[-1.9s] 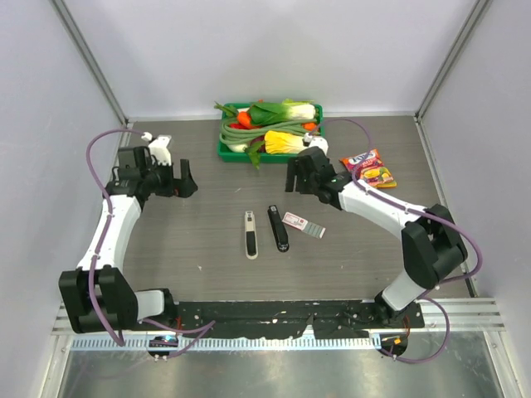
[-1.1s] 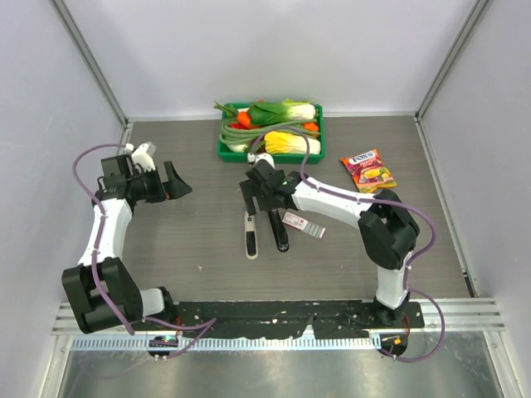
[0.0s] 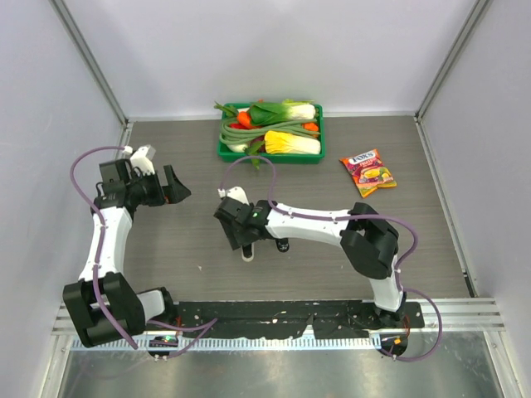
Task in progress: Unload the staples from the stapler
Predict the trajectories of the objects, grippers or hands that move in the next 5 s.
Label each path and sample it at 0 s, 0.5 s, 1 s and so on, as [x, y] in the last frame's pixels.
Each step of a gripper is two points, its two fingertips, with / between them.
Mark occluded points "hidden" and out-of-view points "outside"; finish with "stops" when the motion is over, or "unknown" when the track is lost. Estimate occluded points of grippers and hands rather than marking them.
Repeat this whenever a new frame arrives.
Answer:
beige and black stapler: [246, 237] [246, 238] [242, 210] [234, 185] [226, 175] [220, 170] [218, 172] [214, 174] [208, 175] [209, 175] [216, 191]
robot's left gripper: [167, 194]/[189, 191] [166, 193]/[189, 191] [173, 190]/[194, 190] [198, 192]/[207, 192] [209, 190]/[214, 195] [211, 191]/[214, 195] [212, 194]/[215, 197] [213, 196]/[217, 201] [214, 198]/[217, 203] [215, 199]/[216, 202] [211, 220]/[214, 225]
robot's right gripper: [238, 242]/[254, 233] [243, 243]/[252, 239] [233, 226]/[242, 224] [235, 180]/[242, 181] [225, 176]/[229, 178] [220, 175]/[223, 178] [218, 176]/[220, 179] [217, 179]/[219, 181] [210, 178]/[211, 181] [210, 178]/[211, 180] [222, 199]/[224, 200]

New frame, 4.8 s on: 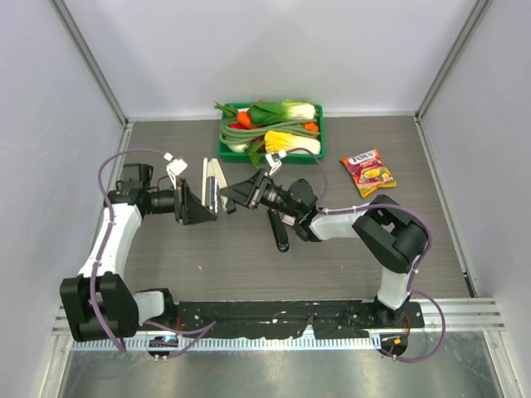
beige and black stapler: [216, 186] [217, 202] [222, 209] [226, 211] [230, 213] [233, 217] [236, 219] [220, 197] [215, 192] [215, 197] [216, 199]
robot's left gripper: [214, 212]/[216, 216] [207, 229]/[211, 236] [202, 228]/[205, 234] [196, 223]/[198, 228] [200, 216]/[202, 219] [197, 208]/[199, 211] [198, 205]/[200, 207] [194, 187]/[206, 208] [176, 191]/[200, 209] [168, 177]/[194, 186] [167, 177]/[193, 182]
robot's right gripper: [220, 192]/[221, 193] [223, 207]/[225, 208] [234, 215]/[237, 216] [236, 224]/[239, 222] [243, 231]/[247, 228] [244, 238]/[249, 234] [246, 244]/[252, 239] [222, 205]/[228, 200] [229, 203]/[235, 198] [218, 205]/[224, 200] [210, 201]/[222, 192]

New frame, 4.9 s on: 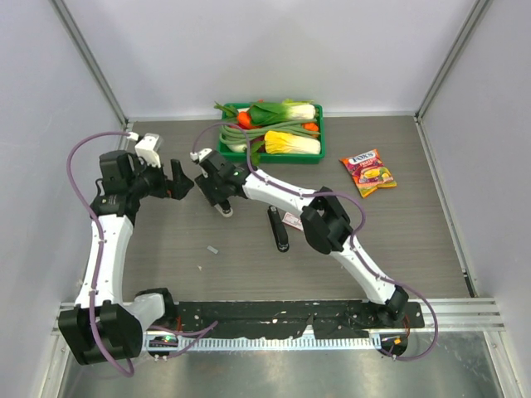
black stapler: [278, 228] [278, 228] [278, 228] [278, 228] [274, 228] [259, 223] [238, 204] [234, 193] [229, 197] stops
robot's left gripper: [167, 177]/[193, 182] [166, 177]/[192, 182] [174, 177]/[198, 185] [175, 180]/[199, 188] [180, 183]/[204, 194] [191, 191]/[214, 204] [203, 209]/[222, 225] [220, 220]/[232, 237] [219, 217]/[232, 235] [218, 217]/[230, 232] [220, 223]/[224, 228]
robot's right gripper: [210, 201]/[222, 193] [242, 197]/[260, 186] [276, 224]/[296, 214] [272, 233]/[291, 223] [275, 237]/[287, 232] [258, 224]/[267, 221] [247, 205]/[256, 204] [242, 191]/[250, 191] [239, 196]/[247, 197] [236, 202]/[243, 202] [236, 203]/[243, 203]

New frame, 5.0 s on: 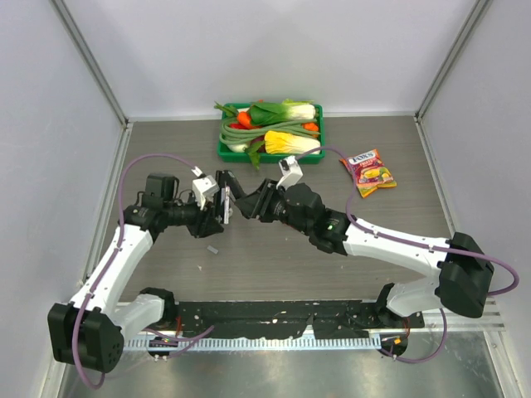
black stapler: [228, 197] [228, 208] [230, 219] [235, 228] [235, 222] [245, 198] [250, 191] [240, 188] stops
robot's left gripper: [220, 223]/[224, 228] [205, 226]/[208, 231] [198, 223]/[200, 226] [195, 214]/[197, 218] [196, 214]/[198, 218] [197, 198]/[210, 226] [187, 190]/[207, 211] [183, 192]/[207, 208] [183, 196]/[207, 211] stops
robot's right gripper: [236, 203]/[243, 204] [233, 227]/[239, 227] [238, 246]/[244, 244] [242, 253]/[248, 250] [245, 256]/[251, 252] [246, 204]/[254, 201] [254, 201]/[262, 198] [243, 198]/[250, 194] [233, 192]/[249, 184] [272, 197]/[292, 189] [288, 206]/[304, 201]

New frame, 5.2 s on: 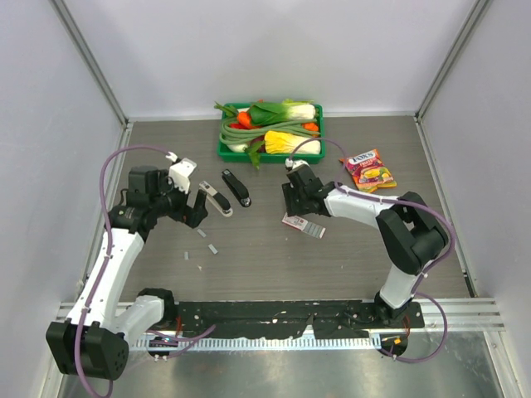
red and white staple box: [304, 225] [305, 225] [307, 226] [309, 226] [308, 228] [307, 233] [306, 237] hidden hidden hidden hidden
robot's left gripper: [183, 198]/[207, 212] [183, 202]/[207, 216] [183, 204]/[207, 218] [183, 204]/[207, 218] [183, 204]/[207, 218] [183, 203]/[207, 218] [180, 206]/[203, 223] [157, 205]/[183, 209] [155, 203]/[181, 205] [154, 204]/[179, 205] [137, 209]/[164, 217]
robot's right gripper: [289, 211]/[300, 208] [293, 213]/[297, 212] [302, 210]/[307, 210] [307, 208]/[310, 208] [308, 213]/[308, 213] [291, 224]/[291, 224] [292, 228]/[298, 227] [240, 232]/[255, 224] [211, 247]/[224, 234] [207, 251]/[218, 239] [214, 248]/[217, 244]

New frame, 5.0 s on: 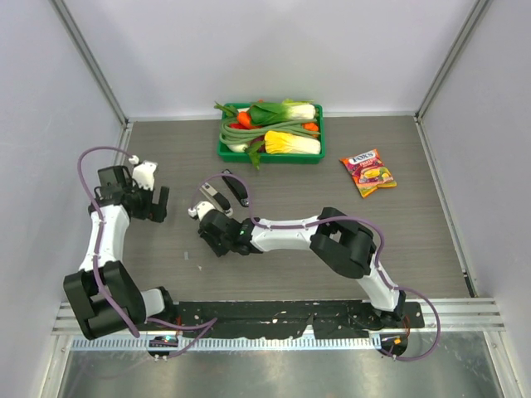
robot's left gripper: [138, 207]/[165, 214] [157, 232]/[174, 254] [172, 240]/[185, 263] [183, 237]/[195, 261] stops
robot's right gripper: [213, 248]/[217, 244] [232, 246]/[235, 243] [266, 220]/[270, 218] [300, 227]/[304, 226] [312, 231]/[316, 230] [311, 234]/[315, 234] stops

